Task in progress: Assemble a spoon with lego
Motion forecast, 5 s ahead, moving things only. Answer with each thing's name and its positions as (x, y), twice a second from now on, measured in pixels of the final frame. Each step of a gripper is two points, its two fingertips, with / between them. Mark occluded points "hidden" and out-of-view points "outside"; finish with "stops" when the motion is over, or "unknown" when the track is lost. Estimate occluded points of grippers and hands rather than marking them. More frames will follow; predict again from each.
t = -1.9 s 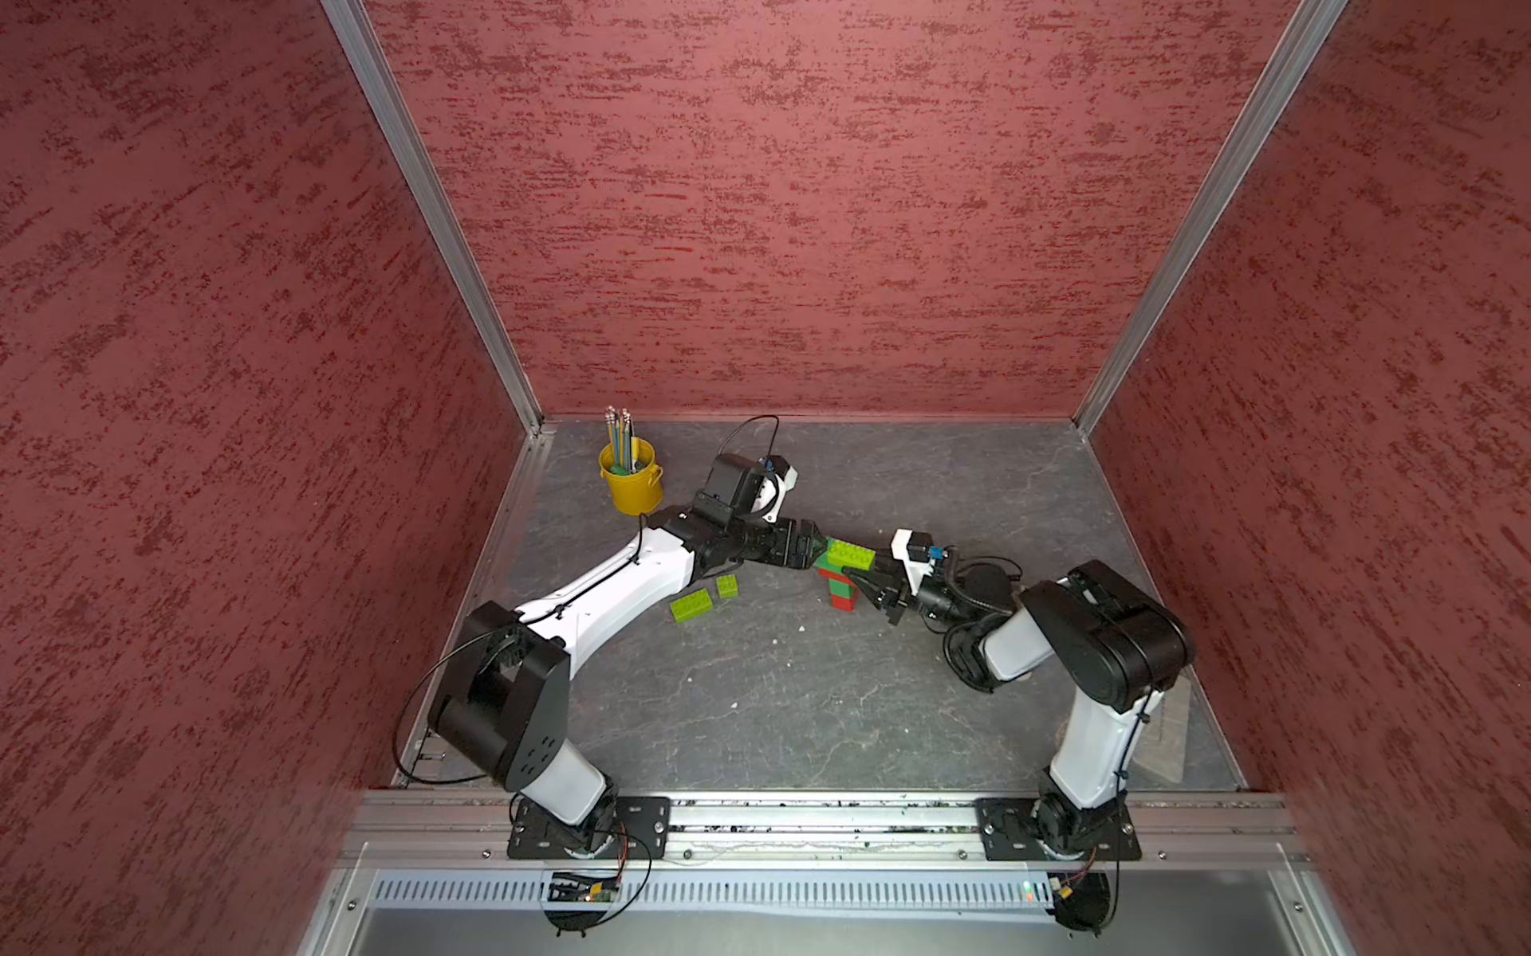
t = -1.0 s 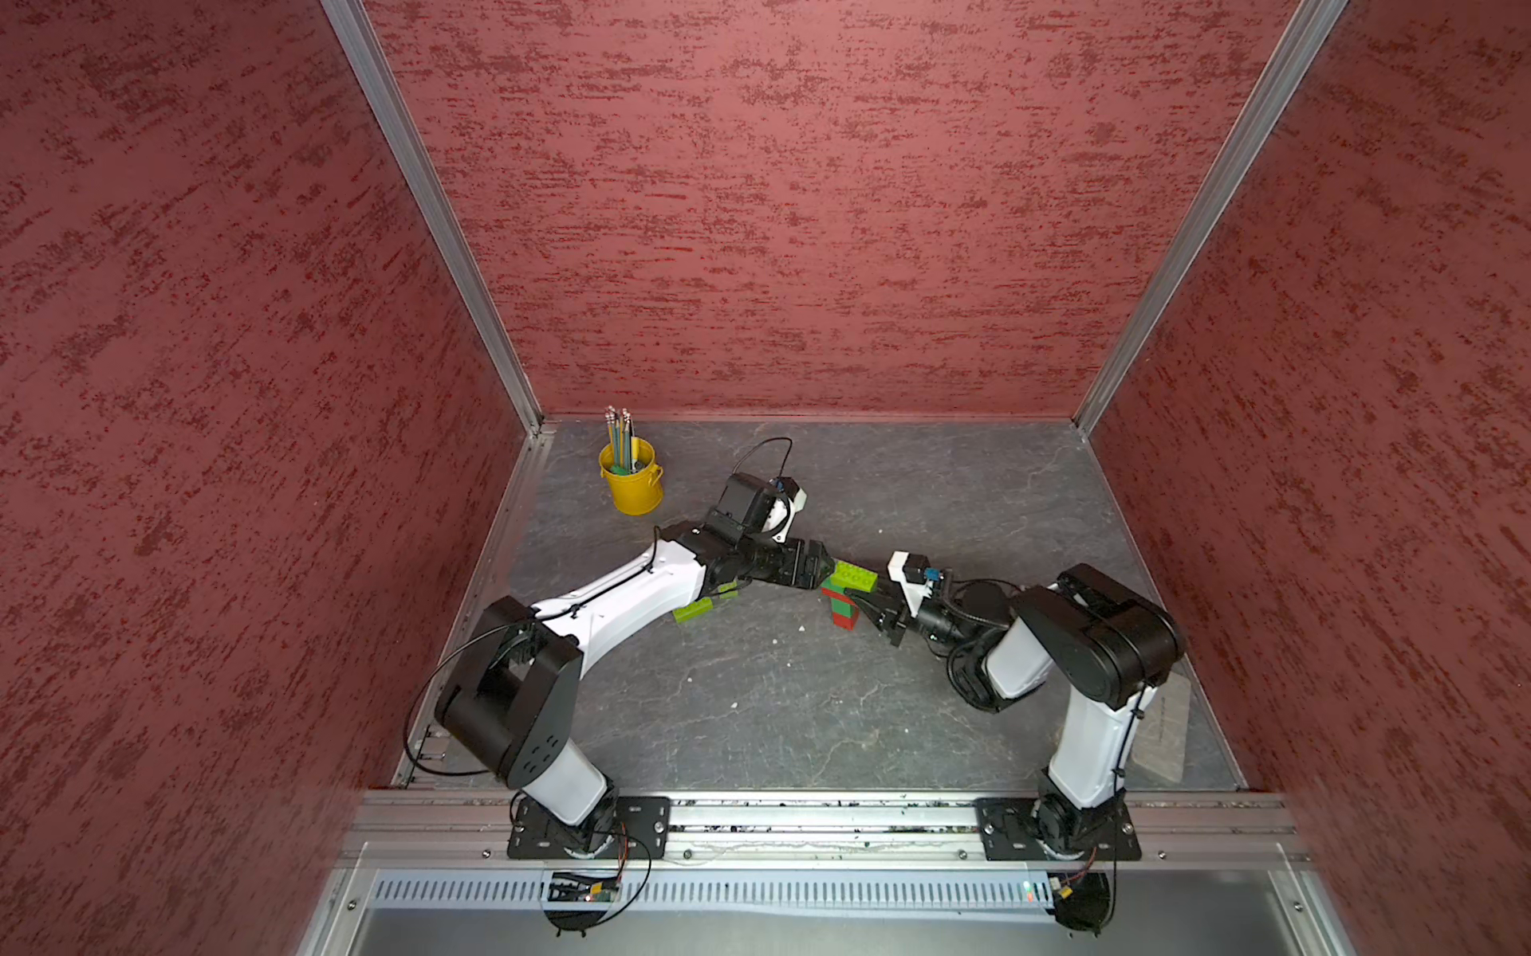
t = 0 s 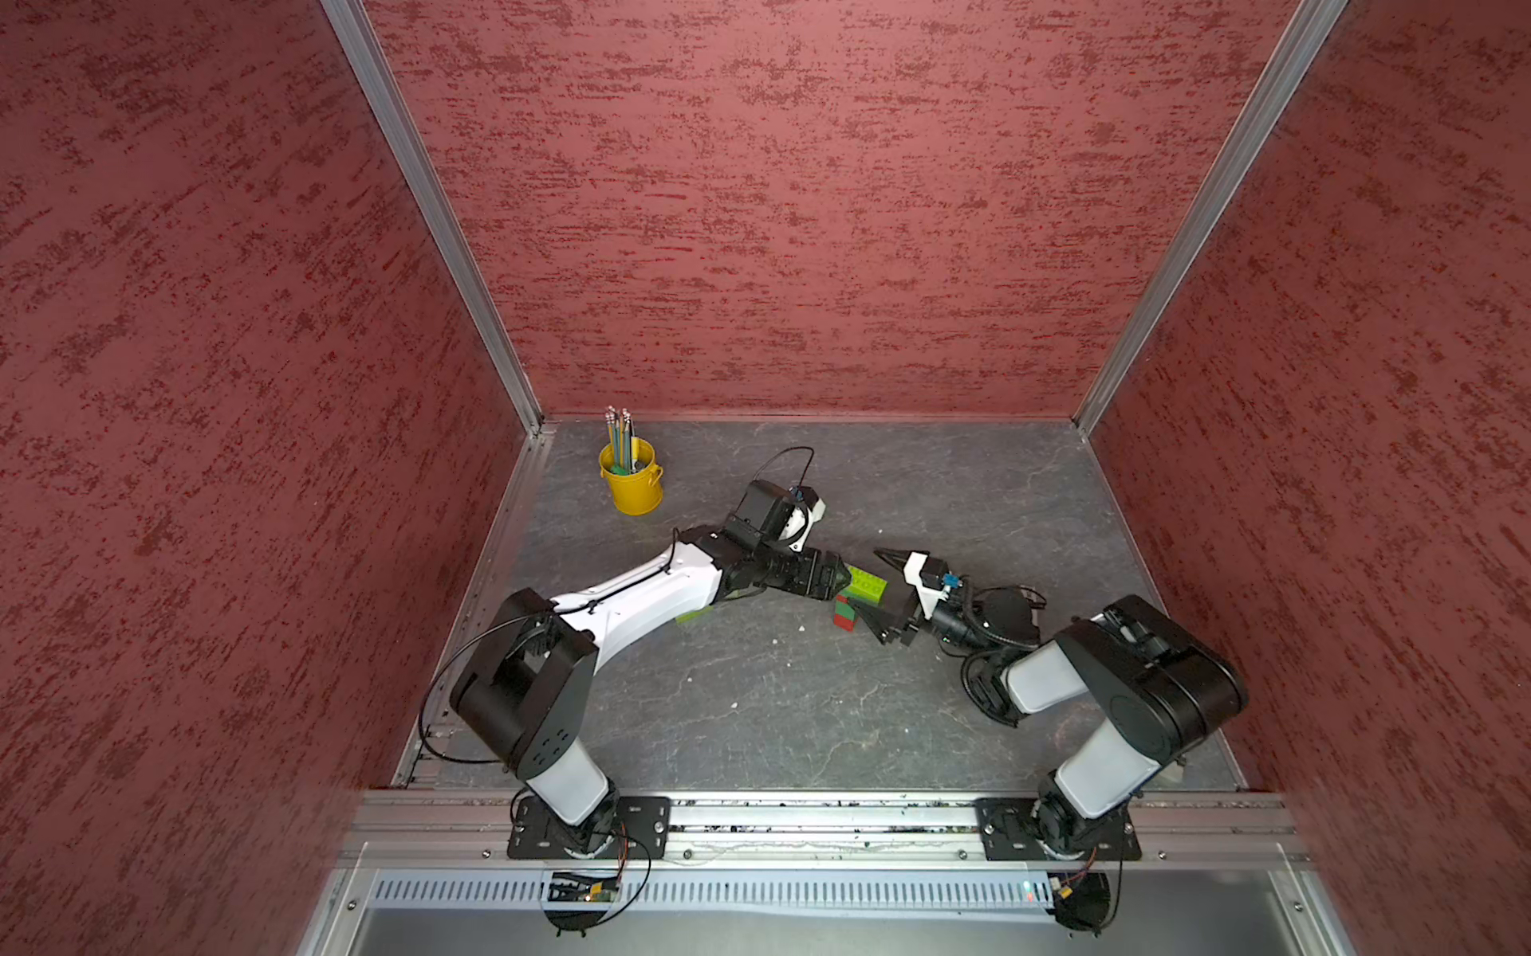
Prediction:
long lime lego brick: (691, 607) (691, 607) (691, 607) (691, 607) (692, 608) (697, 620) (705, 645) (714, 671) (713, 680) (715, 681) (713, 641)
robot's left gripper: (801, 569)/(847, 580) (798, 564)/(846, 575) (802, 563)/(849, 574) (739, 510)/(788, 510) (679, 592)/(725, 574) (706, 592)/(751, 578) (719, 651)/(767, 634) (608, 566)/(654, 535) (594, 600)/(635, 563) stops
robot's right gripper: (848, 597)/(874, 551) (850, 593)/(878, 546) (847, 589)/(876, 543) (831, 548)/(863, 503) (809, 552)/(840, 506) (818, 556)/(851, 509) (800, 566)/(832, 520) (757, 671)/(758, 620) (721, 700)/(712, 654) (720, 693)/(712, 662) (719, 655)/(720, 633)

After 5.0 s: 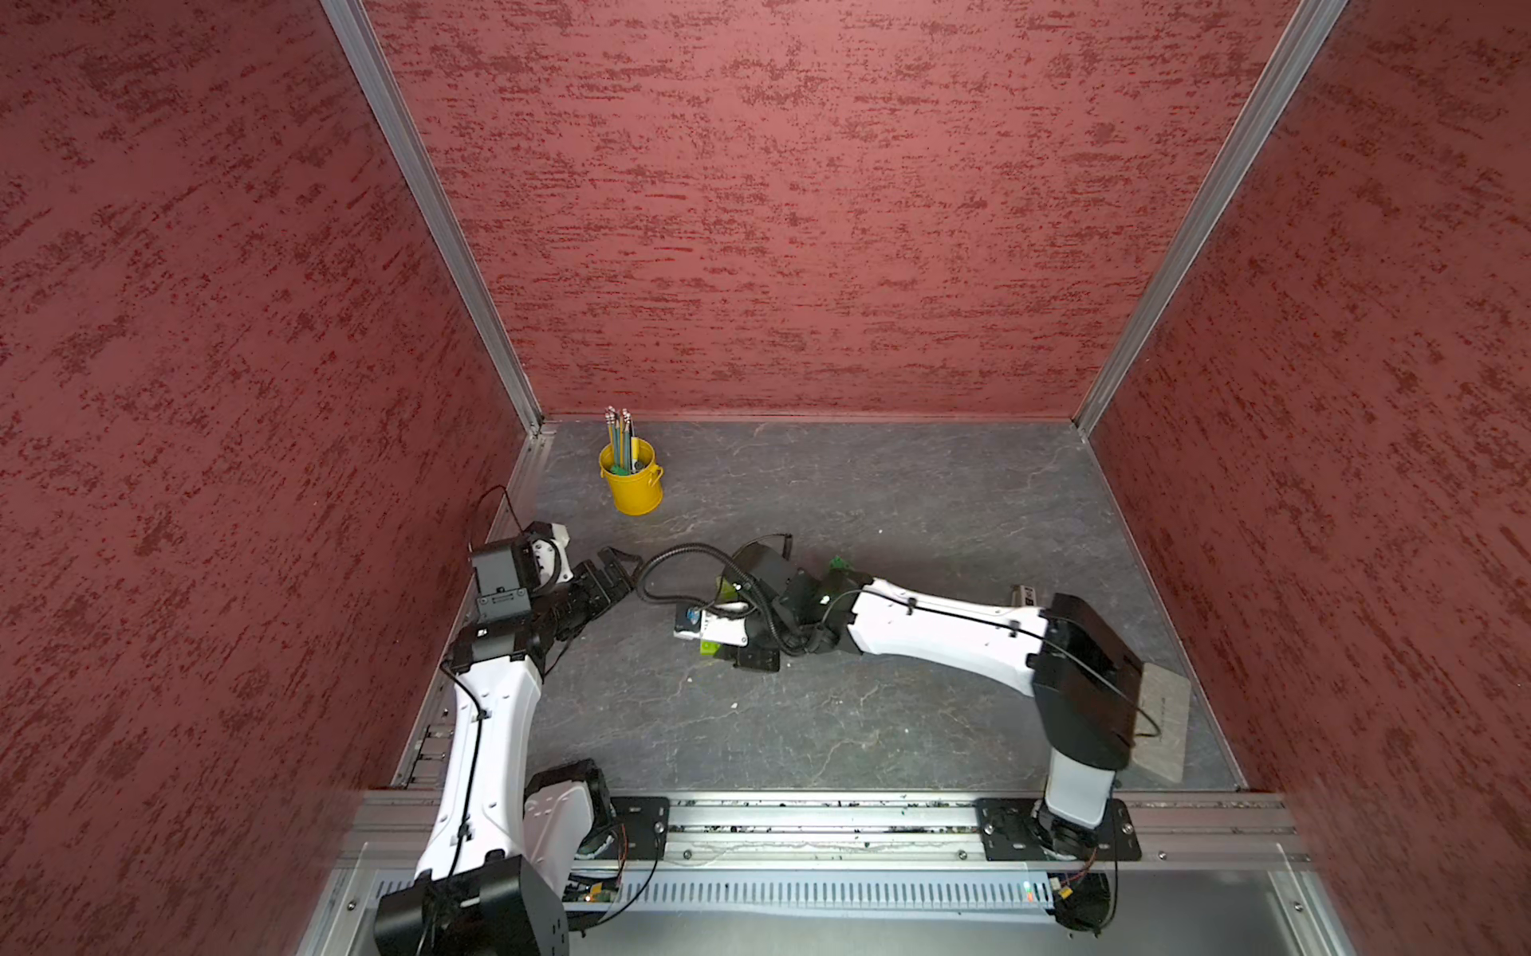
long lime lego brick: (713, 641) (792, 523) (856, 578) stops
robot's left gripper: (601, 595)/(642, 562) (684, 582)/(728, 565) (727, 591)/(770, 576) (737, 593)/(780, 579) (737, 592)/(780, 578) (735, 597)/(779, 581) (734, 596)/(778, 581) (731, 598)/(776, 583) (728, 600)/(773, 585) (724, 600)/(770, 585) (697, 584)/(744, 567)
robot's right gripper: (719, 655)/(720, 633) (788, 544)/(803, 526) (852, 566)/(868, 552) (848, 575)/(862, 563) (846, 577)/(861, 565) (845, 581)/(860, 568) (847, 582)/(861, 569) (845, 583)/(859, 570) (846, 600)/(870, 577) (841, 596)/(873, 567) (851, 562)/(889, 530)

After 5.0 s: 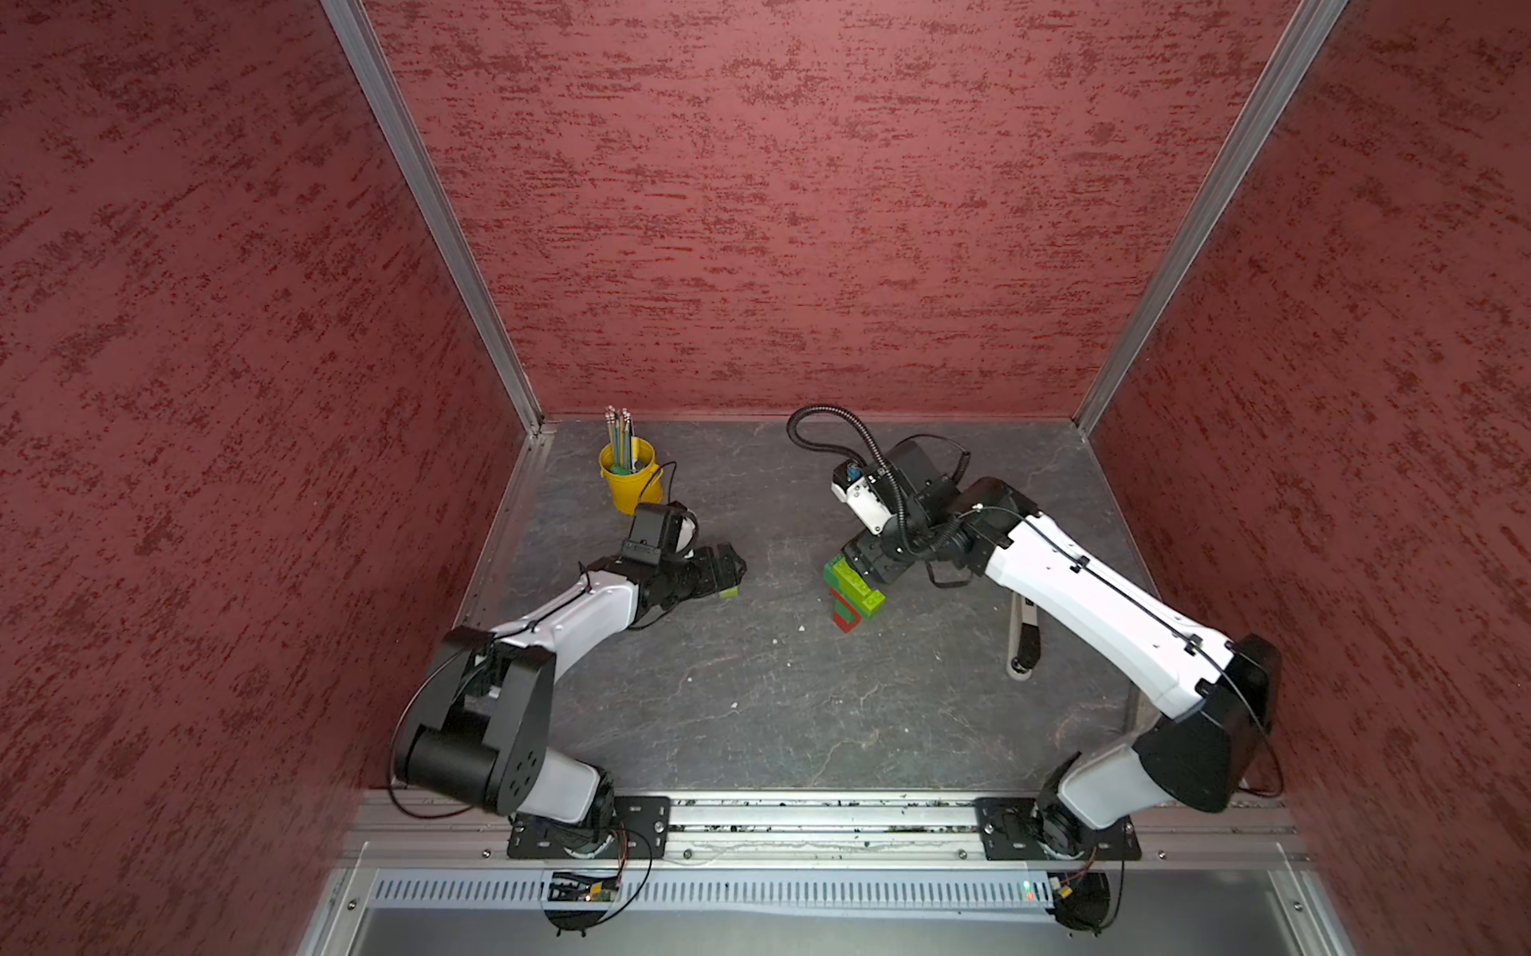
small lime lego brick: (727, 586) (727, 586) (746, 631) hidden hidden hidden hidden hidden hidden hidden hidden
robot's left gripper: (697, 584)/(744, 567) (729, 563)/(771, 549) (707, 586)/(748, 567) (607, 594)/(644, 559) (607, 608)/(642, 572) (606, 607)/(642, 570) (606, 607)/(642, 570) (606, 607)/(642, 570) (624, 603)/(663, 572) (696, 613)/(738, 593) (717, 616)/(761, 599)
robot's right gripper: (851, 562)/(889, 530) (870, 547)/(912, 514) (830, 551)/(867, 514) (751, 610)/(780, 572) (740, 639)/(765, 606) (734, 643)/(754, 617) (738, 640)/(752, 621) (744, 645)/(756, 630) (746, 597)/(759, 582) (849, 551)/(866, 537) (861, 579)/(878, 567)

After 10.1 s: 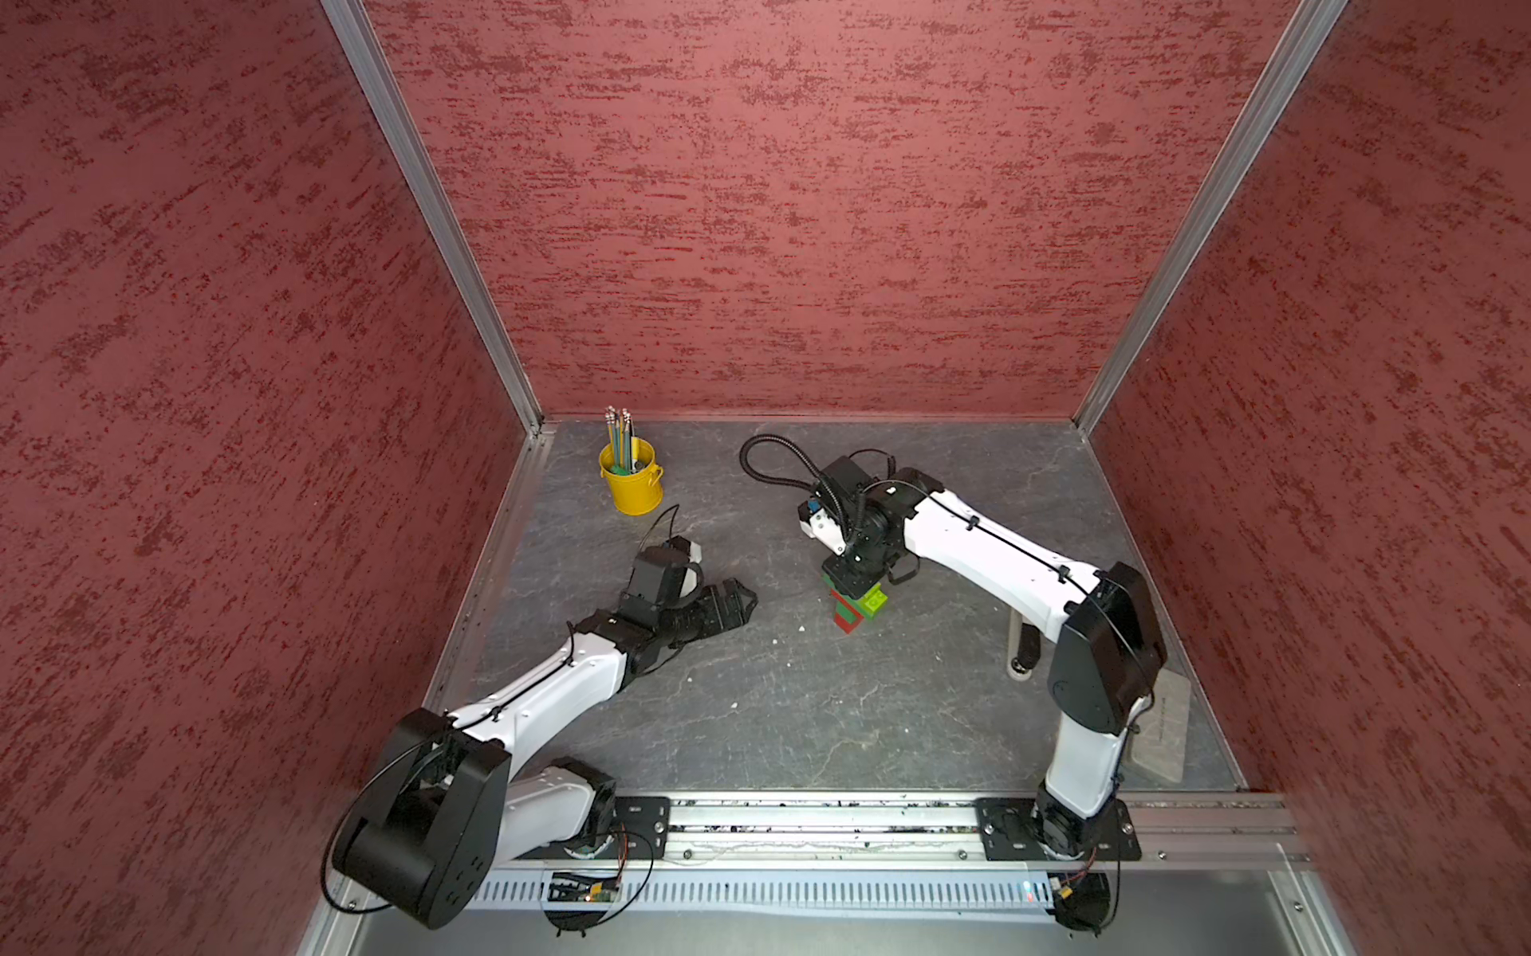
red and green lego assembly: (852, 597) (847, 574) (823, 554) (808, 553) (804, 557) (804, 562) (804, 567) (805, 569) (816, 581) (834, 603) (835, 605)
small lime lego brick: hidden (868, 554) (866, 545) (857, 549) (852, 554) (854, 560) (854, 564) (855, 566) (848, 562) (831, 555) (830, 554)
robot's left gripper: (709, 616)/(755, 599) (709, 613)/(755, 596) (696, 580)/(743, 562) (681, 571)/(728, 552) (684, 571)/(732, 551) (690, 564)/(738, 545) (691, 563)/(739, 545) (728, 544)/(768, 525) (779, 577)/(816, 560) (826, 615)/(868, 604) (616, 548)/(666, 533)
robot's right gripper: (843, 589)/(857, 576) (845, 561)/(860, 553) (841, 540)/(850, 539) (829, 534)/(832, 536) (826, 544)/(826, 547) (825, 548)/(826, 551) (824, 542)/(826, 549) (827, 518)/(853, 528) (890, 443)/(932, 448) (935, 448)/(987, 452) (991, 515)/(1049, 529)

